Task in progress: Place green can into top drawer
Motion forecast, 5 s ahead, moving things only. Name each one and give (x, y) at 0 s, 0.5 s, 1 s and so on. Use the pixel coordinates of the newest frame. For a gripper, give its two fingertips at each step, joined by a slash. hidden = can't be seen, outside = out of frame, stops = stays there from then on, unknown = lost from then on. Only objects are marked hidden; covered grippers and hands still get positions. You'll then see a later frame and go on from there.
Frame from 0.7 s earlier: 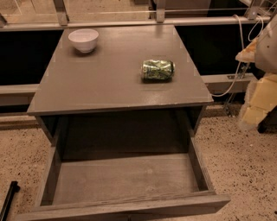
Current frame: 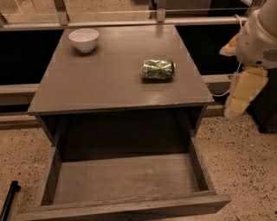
green can: (158, 70) (158, 70) (158, 70) (158, 70) (159, 73) (161, 78) (168, 84) (178, 88) (182, 96) (176, 112) (155, 140)
robot gripper: (230, 117)/(220, 52) (201, 96)/(188, 43) (174, 88)/(163, 44) (164, 89)/(156, 51) (159, 89)/(153, 58) (157, 88)/(153, 66) (163, 93)/(159, 73) (170, 99)/(168, 76) (173, 107)/(171, 83) (168, 123)/(167, 99) (150, 150)/(151, 128)

